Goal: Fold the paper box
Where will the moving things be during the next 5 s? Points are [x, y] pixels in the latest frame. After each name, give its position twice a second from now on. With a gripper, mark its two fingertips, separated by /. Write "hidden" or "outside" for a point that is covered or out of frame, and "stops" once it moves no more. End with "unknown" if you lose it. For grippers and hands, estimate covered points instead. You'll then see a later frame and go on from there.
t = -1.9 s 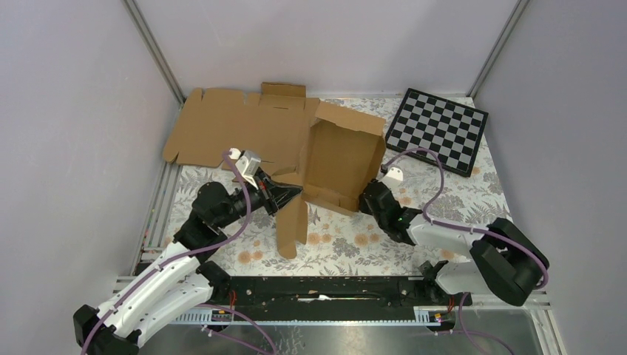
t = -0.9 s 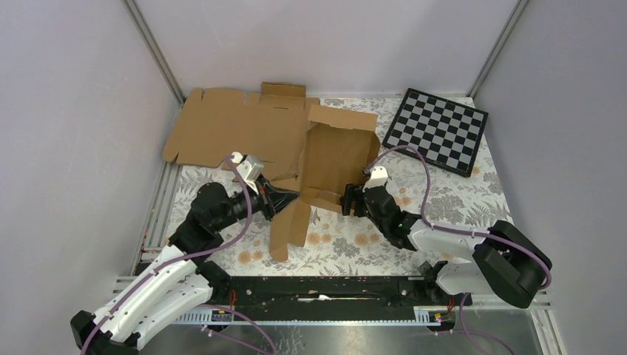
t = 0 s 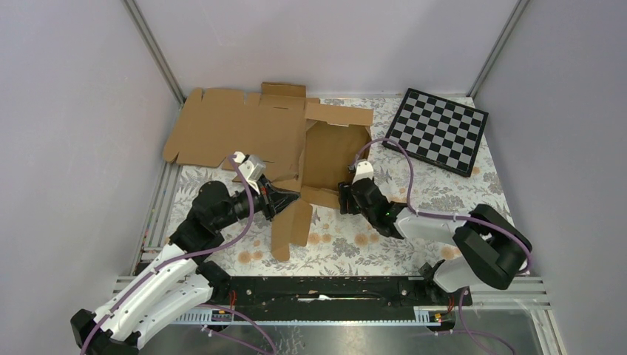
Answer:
brown cardboard box: [323, 170] [325, 166] [326, 163] [327, 162] [327, 162] [328, 158] stops
robot's right gripper: [340, 199]/[357, 195] [342, 191]/[362, 190] [347, 190]/[372, 189] [351, 183]/[376, 180] [345, 182]/[367, 176] [345, 175]/[363, 171] [344, 169]/[362, 166] [340, 168]/[364, 166] [341, 165]/[365, 163] [350, 168]/[374, 166] [348, 170]/[372, 170]

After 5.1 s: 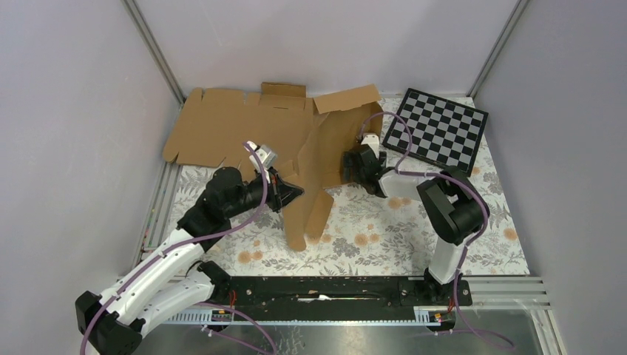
brown cardboard box: [329, 157] [329, 171] [338, 176] [354, 175] [359, 172] [361, 172] [363, 173] [359, 177] [349, 184] [337, 190] [333, 192]
robot's left gripper: [303, 189]/[304, 190] [302, 184]/[303, 184] [303, 172]/[304, 172] [286, 161]/[309, 162] [260, 183]/[285, 177] [280, 222]/[298, 211] [284, 228]/[302, 221] [287, 229]/[304, 222] [284, 224]/[300, 218] [297, 230]/[314, 224] [326, 244]/[345, 234]
robot's right gripper: [350, 173]/[374, 172] [357, 169]/[384, 168] [369, 181]/[398, 181] [376, 184]/[405, 185] [376, 187]/[404, 190] [392, 183]/[418, 193] [404, 163]/[432, 172] [407, 176]/[433, 183] [395, 213]/[411, 220] [376, 219]/[392, 227] [366, 225]/[382, 234]

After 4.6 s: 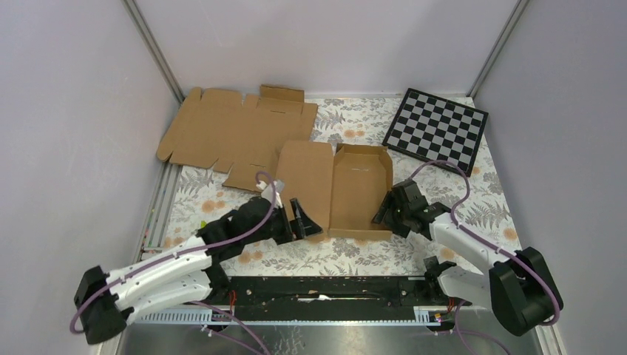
brown cardboard box: [334, 190] [332, 192] [331, 194] [345, 187] [351, 182] [337, 193] [333, 210] [334, 215] [334, 215] [332, 212] [331, 188]
robot's left gripper: [303, 233]/[321, 229] [328, 246]/[345, 234] [338, 241]/[347, 227] [335, 236]/[335, 236] [324, 226]/[325, 226] [282, 207]/[283, 207] [280, 216]/[289, 218] [273, 208]/[300, 211] [269, 229]/[291, 226] [278, 232]/[287, 231] [282, 195]/[283, 195]
robot's right gripper: [373, 220]/[388, 229] [365, 225]/[382, 234] [366, 224]/[383, 234] [379, 205]/[401, 214] [398, 180]/[424, 185] [383, 190]/[409, 190] [375, 210]/[403, 209] [370, 213]/[397, 214] [372, 209]/[398, 212] [371, 210]/[397, 213] [372, 214]/[398, 221]

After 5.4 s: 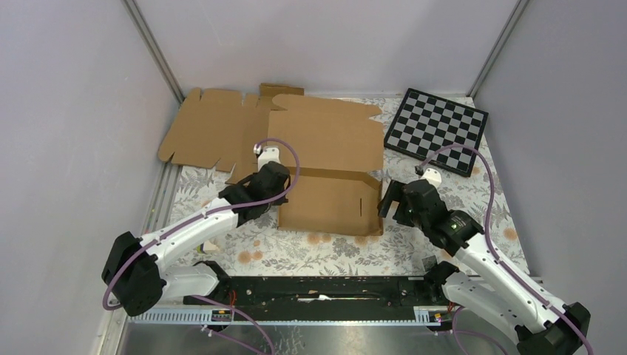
brown cardboard box: [327, 165] [325, 177] [323, 180] [322, 182] [322, 183] [322, 184] [323, 184] [328, 183] [331, 184] [328, 188] [323, 183]
robot's left gripper: [279, 191]/[280, 191] [277, 196]/[278, 196] [278, 197]/[278, 197] [275, 199]/[276, 199] [279, 201]/[279, 201] [280, 201]/[280, 201] [280, 202]/[280, 202] [284, 202]/[285, 202] [285, 202]/[286, 202] [282, 203]/[282, 203] [274, 200]/[274, 200]
robot's right gripper: [379, 206]/[406, 213] [379, 206]/[399, 212] [384, 212]/[385, 212] [376, 211]/[376, 211] [362, 206]/[368, 207] [346, 209]/[359, 211] [338, 211]/[353, 211] [349, 215]/[365, 213] [347, 213]/[362, 210] [376, 197]/[391, 198] [384, 196]/[403, 208]

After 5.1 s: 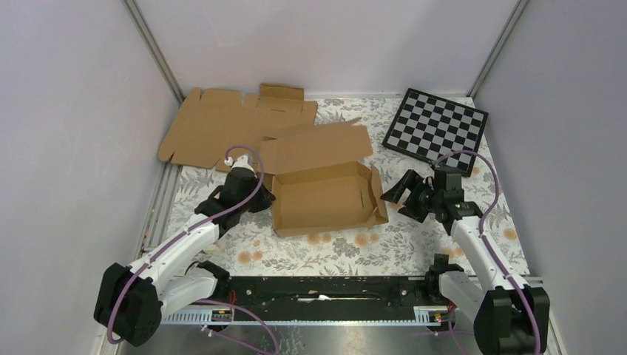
brown cardboard box: [322, 177] [326, 179] [327, 180] [325, 184] [325, 190] [324, 190] [323, 186] [322, 181] [324, 184] [326, 180] [326, 179]
robot's left gripper: [274, 197]/[274, 197] [277, 198]/[278, 197] [278, 198]/[278, 198] [280, 204]/[281, 204] [280, 204]/[280, 204] [280, 205]/[281, 205] [279, 202]/[280, 202] [281, 203]/[281, 203] [276, 205]/[287, 203] [256, 188]/[277, 179] [259, 176]/[280, 164]
robot's right gripper: [382, 196]/[399, 209] [374, 192]/[381, 204] [374, 188]/[382, 196] [357, 197]/[369, 202] [353, 212]/[367, 216] [349, 220]/[366, 219] [367, 216]/[372, 215] [369, 206]/[372, 205] [369, 205]/[381, 204] [371, 200]/[371, 200] [355, 196]/[377, 192]

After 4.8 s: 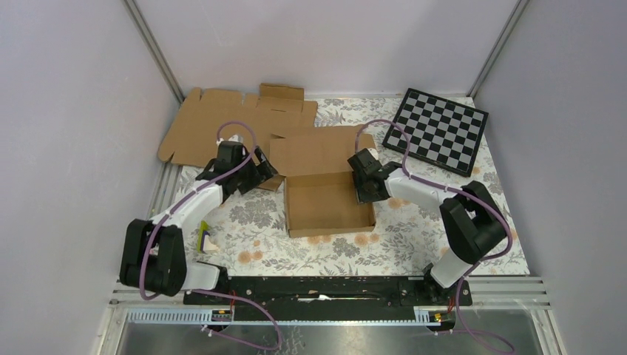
brown cardboard box: [326, 179] [326, 179] [326, 179] [327, 179] [327, 179] [328, 173] [339, 163] [348, 157] [349, 165] [349, 177] [348, 189]
robot's left gripper: [258, 183]/[277, 172] [252, 161]/[274, 149] [252, 165]/[270, 152] [266, 165]/[280, 154] [275, 156]/[284, 149] [285, 148]/[285, 148] [297, 137]/[298, 137] [307, 137]/[308, 137] [310, 140]/[310, 140] [312, 150]/[312, 151] [312, 163]/[312, 163]
robot's right gripper: [363, 200]/[375, 198] [361, 154]/[386, 157] [386, 126]/[407, 137] [374, 138]/[388, 148] [363, 145]/[376, 154] [363, 149]/[363, 149] [379, 137]/[379, 137] [385, 141]/[391, 142] [371, 146]/[397, 147] [374, 159]/[401, 160] [378, 174]/[405, 176]

